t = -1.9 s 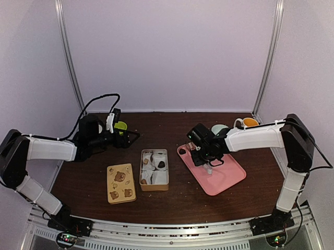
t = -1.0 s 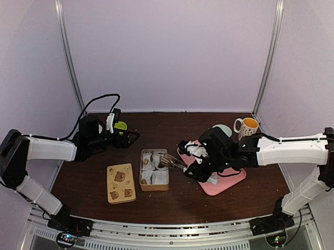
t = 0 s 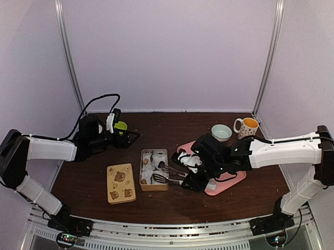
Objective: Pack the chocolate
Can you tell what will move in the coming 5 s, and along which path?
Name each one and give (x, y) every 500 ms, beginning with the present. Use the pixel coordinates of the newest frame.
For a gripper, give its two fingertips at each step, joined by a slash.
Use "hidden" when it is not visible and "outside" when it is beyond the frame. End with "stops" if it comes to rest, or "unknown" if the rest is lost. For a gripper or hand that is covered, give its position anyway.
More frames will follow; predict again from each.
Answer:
metal tongs with white handle: (184, 179) (207, 156) (223, 153) (225, 164) (223, 169) stops
left gripper: (140, 136)/(139, 134) (140, 136)/(139, 134) (140, 136)/(139, 134) (140, 136)/(139, 134) (140, 136)/(139, 134) (135, 135)/(135, 133) (122, 140)/(121, 138) (115, 151)/(114, 149) (118, 158)/(118, 156) (118, 160)/(118, 159) (116, 164)/(116, 162)
right gripper: (182, 185)/(187, 174) (202, 162)/(211, 155) (217, 157)/(228, 153) (217, 163)/(231, 159) (209, 164)/(220, 159) (185, 169)/(190, 167) (157, 188)/(159, 186) (137, 197)/(139, 195) (131, 202)/(132, 200) (126, 203)/(128, 200) (122, 205)/(126, 198)

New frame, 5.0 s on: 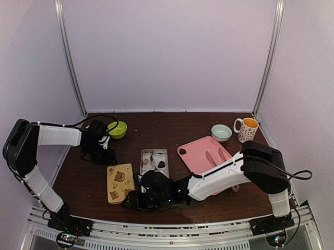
tan lid with bear pictures: (121, 183) (121, 184) (127, 186) (132, 188) (134, 189) (134, 189) (134, 189) (134, 190) (133, 191) (132, 193) (133, 194)
tan tin box with paper cups: (154, 170) (154, 170) (158, 167) (162, 165) (164, 164) stops
left gripper: (116, 164)/(116, 162) (114, 165)/(114, 164) (114, 173)/(115, 172) (116, 179)/(117, 177) (118, 181)/(119, 179) stops
right gripper: (122, 205)/(126, 198) (123, 205)/(121, 201) (133, 201)/(131, 196) (144, 196)/(142, 190) (151, 193)/(149, 185) (151, 193)/(148, 186) (151, 190)/(148, 184) (153, 190)/(150, 185) (153, 192)/(151, 189) (149, 192)/(146, 189) (147, 191)/(145, 187)

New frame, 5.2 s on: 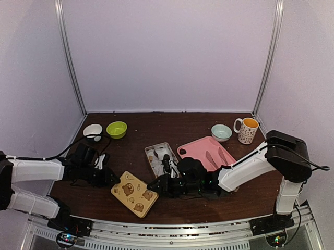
tan lid with bear pictures: (135, 194) (134, 195) (132, 196) (131, 196) (130, 196) (130, 194) (130, 190) (141, 183) (151, 171) (154, 161) (156, 159)
left gripper: (120, 182)/(121, 181) (119, 181)/(120, 179) (115, 187)/(116, 185) (108, 196)/(109, 195) (115, 205)/(116, 204) (117, 204)/(118, 203) (119, 202)/(119, 201) (119, 184)/(120, 183) (124, 171)/(124, 170) (132, 166)/(132, 164) (138, 167)/(138, 166)
right gripper: (149, 191)/(147, 187) (149, 192)/(147, 189) (147, 194)/(145, 190) (145, 194)/(143, 191) (145, 194)/(142, 191) (143, 195)/(140, 192) (141, 196)/(138, 193) (148, 186)/(145, 183) (158, 174)/(156, 171) (161, 163)/(159, 160) (164, 160)/(161, 157)

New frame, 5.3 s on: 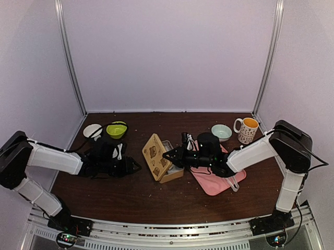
tan lid with bear pictures: (157, 157) (157, 157) (161, 156) (164, 156) (165, 157) (166, 158) (166, 158) (166, 158) (166, 158) (166, 158) (165, 161)
left gripper: (141, 168)/(141, 167) (146, 169)/(146, 167) (148, 166)/(148, 165) (150, 164)/(150, 162) (151, 164)/(151, 162) (150, 163)/(150, 162) (145, 158)/(145, 156) (147, 148)/(147, 147) (153, 143)/(153, 141) (157, 143)/(157, 142) (156, 147)/(157, 145)
right gripper: (165, 158)/(162, 155) (166, 158)/(163, 155) (169, 159)/(166, 156) (172, 159)/(169, 156) (175, 160)/(172, 155) (178, 160)/(174, 155) (177, 161)/(175, 159) (176, 162)/(174, 160) stops

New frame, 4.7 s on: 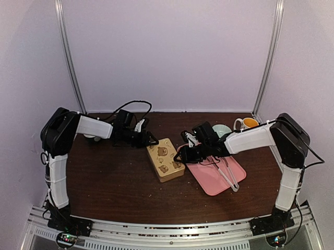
tan lid with bear pictures: (165, 158) (165, 163) (165, 175) stops
tan tin box with paper cups: (166, 161) (165, 167) (165, 179) stops
left gripper: (158, 144)/(159, 142) (155, 150)/(156, 148) (152, 164)/(153, 163) (151, 165)/(151, 164) (151, 165)/(152, 164) (151, 165)/(152, 164) (147, 162)/(148, 161) (144, 165)/(145, 163) (144, 169)/(145, 168) (144, 173)/(145, 171) (141, 171)/(141, 169)
right gripper: (175, 161)/(173, 159) (176, 165)/(174, 163) (176, 173)/(175, 171) (171, 170)/(169, 168) (166, 166)/(164, 164) (166, 165)/(164, 163) (173, 159)/(172, 157) (183, 172)/(181, 170) (186, 176)/(185, 173) (186, 177)/(185, 175) (192, 166)/(191, 164)

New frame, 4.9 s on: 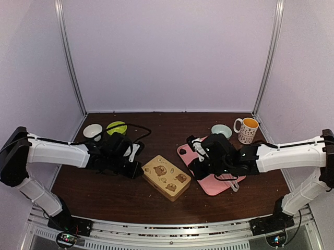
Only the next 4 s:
left gripper: (143, 174)/(144, 172) (124, 150)/(123, 148) (111, 144)/(111, 141) (95, 147)/(94, 140) (88, 148)/(86, 140) (88, 150)/(86, 142) (87, 148)/(86, 141) (88, 144)/(86, 136) (87, 143)/(86, 134)
right gripper: (189, 168)/(187, 166) (216, 149)/(216, 145) (232, 149)/(233, 141) (245, 148)/(247, 139) (253, 147)/(257, 138) (252, 146)/(255, 136) (249, 145)/(252, 134) stops

